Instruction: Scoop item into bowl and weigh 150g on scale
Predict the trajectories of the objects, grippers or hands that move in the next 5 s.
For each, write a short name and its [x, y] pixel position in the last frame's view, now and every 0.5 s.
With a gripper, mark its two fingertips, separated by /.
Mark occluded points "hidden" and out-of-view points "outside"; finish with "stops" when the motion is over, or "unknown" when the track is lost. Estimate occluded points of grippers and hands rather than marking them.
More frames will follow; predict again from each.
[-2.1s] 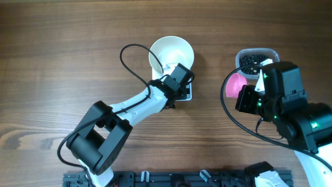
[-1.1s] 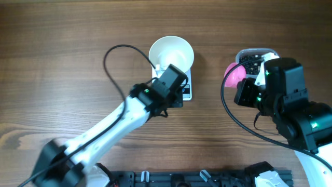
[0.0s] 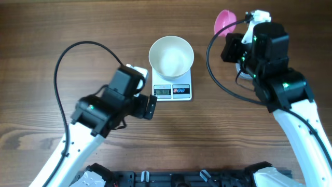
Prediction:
pink measuring scoop: [228, 29] [224, 31] [221, 33] [219, 35] [218, 37] [219, 39] [220, 41] [222, 44] [222, 50] [222, 51] [222, 62]
robot's left gripper: [125, 93]/[152, 102] [117, 89]/[142, 103] [110, 88]/[134, 108] [108, 88]/[133, 109] [109, 89]/[133, 110] [103, 86]/[127, 107] stops
robot's right gripper: [229, 35]/[229, 35] [225, 35]/[225, 35] [220, 40]/[220, 40] [220, 41]/[220, 41] [220, 42]/[220, 42] [222, 46]/[222, 46] [224, 48]/[224, 48] [224, 50]/[224, 50] [224, 55]/[224, 55] [224, 55]/[225, 55] [225, 58]/[225, 58]

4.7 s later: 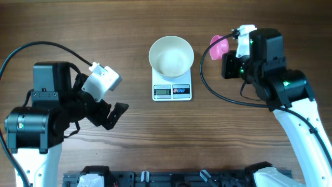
pink measuring scoop: [223, 51] [221, 68] [228, 69] [241, 75] [242, 89] [223, 93] [211, 101] [195, 110] [192, 113] [217, 97] [231, 89]
robot's right gripper: [224, 57]/[226, 56] [225, 59]/[225, 59] [231, 48]/[231, 48] [252, 70]/[253, 70] [242, 87]/[242, 87] [228, 86]/[228, 86] [223, 94]/[223, 94] [202, 102]/[202, 102] [198, 102]/[199, 102] [223, 89]/[223, 89] [261, 88]/[261, 88]

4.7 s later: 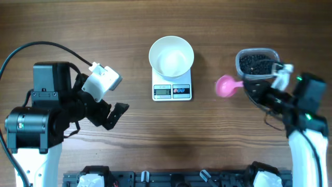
pink measuring scoop: [232, 86] [231, 91] [230, 95] [228, 99] [224, 98] [220, 97] [215, 96] [214, 98] stops
robot's right gripper: [244, 83]/[244, 83] [263, 96]/[264, 96] [244, 102]/[244, 102] [243, 99]/[243, 100] [232, 97]/[232, 98] [230, 95]/[233, 101] [222, 95]/[229, 104] [217, 102]/[225, 112] [215, 108]/[225, 117] [223, 105]/[235, 118] [221, 103]/[233, 112]

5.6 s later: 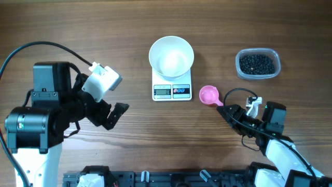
robot's right gripper: [218, 109]/[226, 117] [221, 109]/[227, 115] [221, 107]/[229, 115] [229, 107]/[235, 117] [228, 107]/[233, 115] [227, 104]/[228, 112] [226, 108]/[227, 113] [229, 104]/[230, 108] stops

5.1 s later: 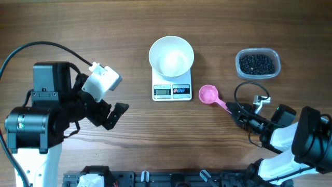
pink measuring scoop: [213, 99] [213, 99] [213, 99] [213, 99] [215, 94] [217, 90] [222, 82] [240, 59] hidden hidden [258, 6]
robot's right gripper: [227, 104]/[227, 108] [226, 103]/[227, 107] [223, 103]/[224, 107] [224, 104]/[224, 106] [224, 104]/[224, 105] [225, 101]/[225, 101] [237, 94]/[237, 94] [252, 72]/[252, 72] [287, 24]/[287, 24] outside [273, 7]/[273, 7]

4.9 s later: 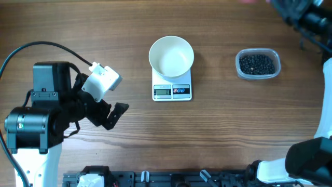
pink measuring scoop: [252, 0] [278, 30] [284, 58] [265, 63] [264, 63] [264, 63] [262, 63] stops
robot's right gripper: [271, 1]/[271, 1] [295, 40]/[295, 40] [286, 61]/[286, 61] [275, 62]/[275, 62] [272, 56]/[272, 56] [267, 55]/[268, 54] [257, 59]/[257, 59] [254, 61]/[254, 61] [258, 62]/[258, 62] [259, 66]/[259, 66] [265, 70]/[265, 70]

